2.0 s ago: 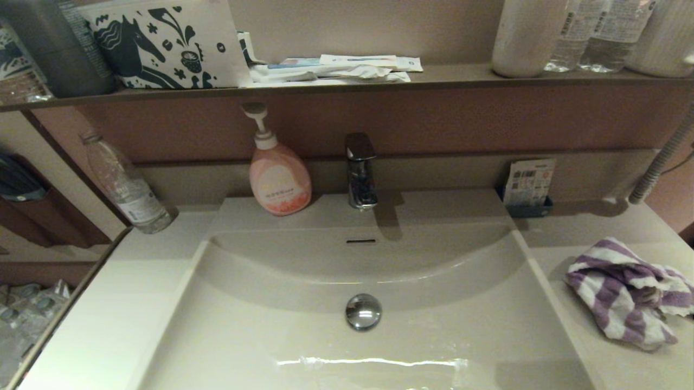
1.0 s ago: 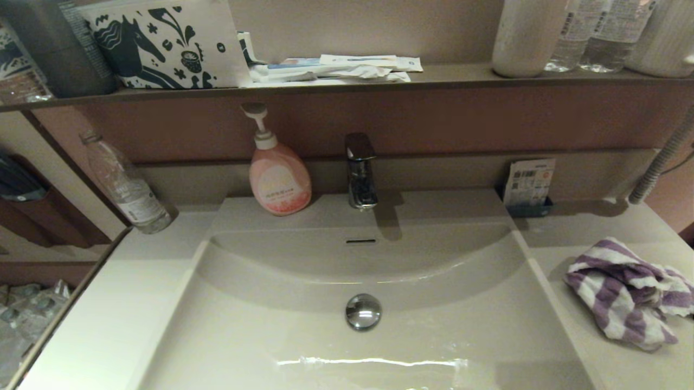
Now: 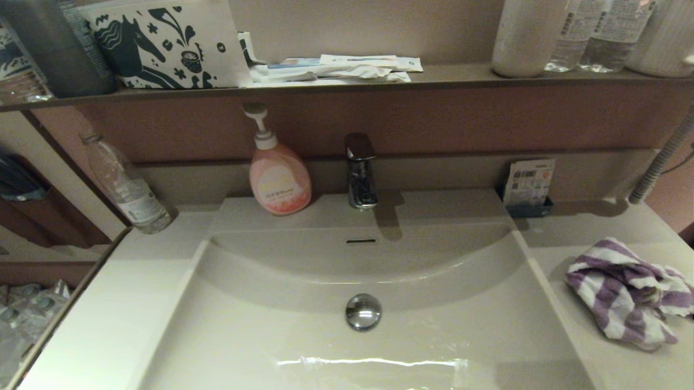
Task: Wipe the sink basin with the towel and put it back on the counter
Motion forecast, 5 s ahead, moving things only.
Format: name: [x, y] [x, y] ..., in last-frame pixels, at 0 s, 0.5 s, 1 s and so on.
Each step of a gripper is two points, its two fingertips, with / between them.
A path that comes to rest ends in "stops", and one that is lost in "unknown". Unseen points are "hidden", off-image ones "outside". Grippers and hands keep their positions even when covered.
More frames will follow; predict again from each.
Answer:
robot's left gripper: outside [42, 302]/[43, 302] [142, 217]/[143, 217] [253, 178]/[254, 178] [312, 178]/[313, 178] [350, 178]/[351, 178] [368, 168]/[369, 168] [362, 145]/[363, 145] [348, 141]/[349, 141] [339, 156]/[340, 156] [341, 133]/[342, 133]

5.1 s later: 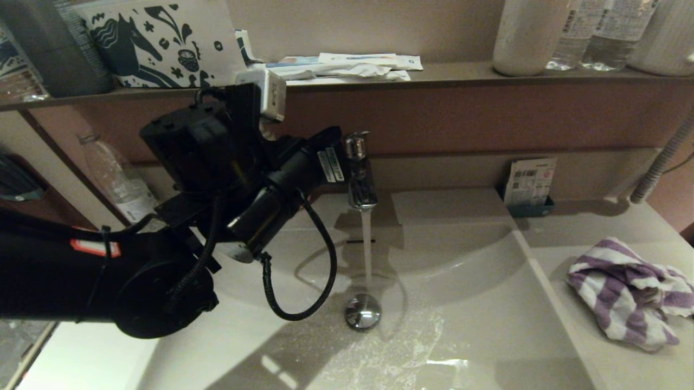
robot's left gripper: [342, 129]/[343, 129] [339, 106]/[340, 106] [345, 114]/[347, 114] [352, 125]/[353, 125] [360, 129]/[361, 129] [363, 121]/[364, 121] [368, 135]/[369, 135] [371, 150]/[372, 150] [367, 152]/[368, 152] [365, 144]/[366, 144] [370, 155]/[371, 155]

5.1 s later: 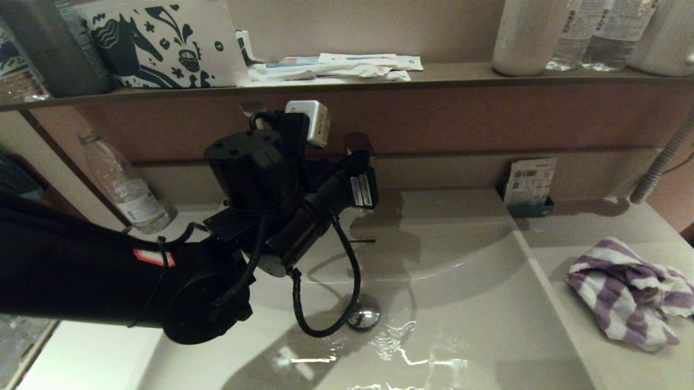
robot's left gripper: [372, 158]/[373, 158] [384, 148]/[385, 148] [404, 152]/[405, 152] [416, 153]/[417, 153] [407, 150]/[408, 150] [393, 149]/[394, 149] [381, 156]/[382, 156] [389, 163]/[390, 164] [392, 147]/[393, 147] [376, 145]/[378, 145] [376, 146]/[377, 146]

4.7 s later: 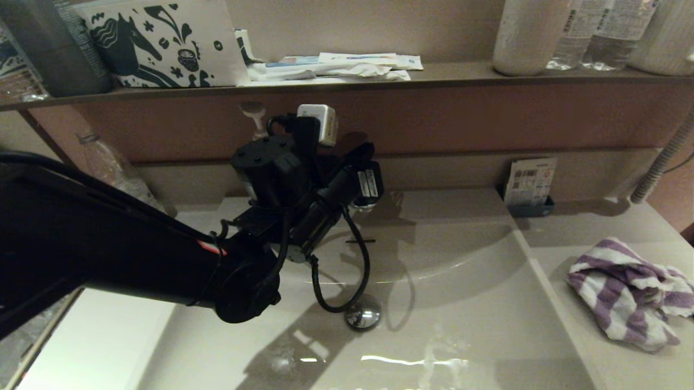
robot's left gripper: [375, 145]/[376, 145] [378, 156]/[379, 156] [358, 174]/[359, 174] [273, 185]/[274, 185] [86, 180]/[87, 180] outside outside outside outside stops

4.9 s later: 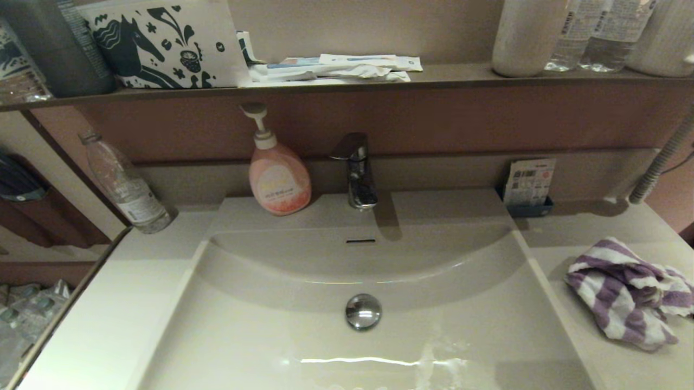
purple and white striped towel: [631, 294] [631, 294] [631, 294] [631, 294] [631, 294] [631, 294] [631, 294] [629, 294] [624, 295] [623, 294] [630, 278]
robot's right gripper: outside outside outside outside outside [690, 281]/outside [653, 292]/outside [621, 291]/[688, 281] [608, 292]/[671, 285] [609, 295]/[635, 293] [639, 282]/[644, 282]

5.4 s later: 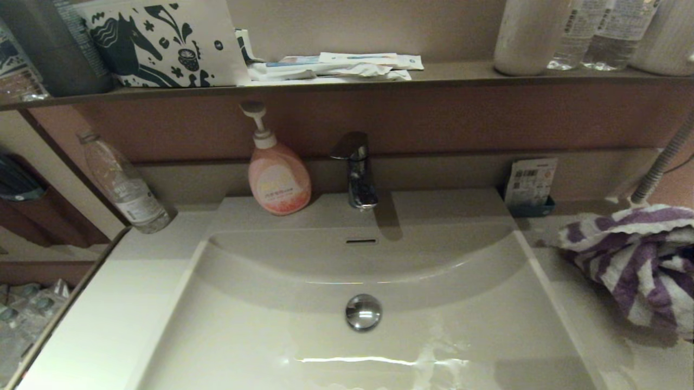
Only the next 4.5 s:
purple and white striped towel: [637, 263] [636, 243] [602, 225] [542, 281] [501, 339] [487, 351] [456, 355] [415, 357] [372, 353] [326, 341]
robot's right gripper: [683, 247]/[688, 247] outside outside [568, 247]/[573, 249] [512, 328]/[518, 329] [488, 350]/[493, 350] [454, 360]/[459, 360] [401, 378]/[405, 377] [339, 378]/[343, 377] [289, 358]/[294, 357]

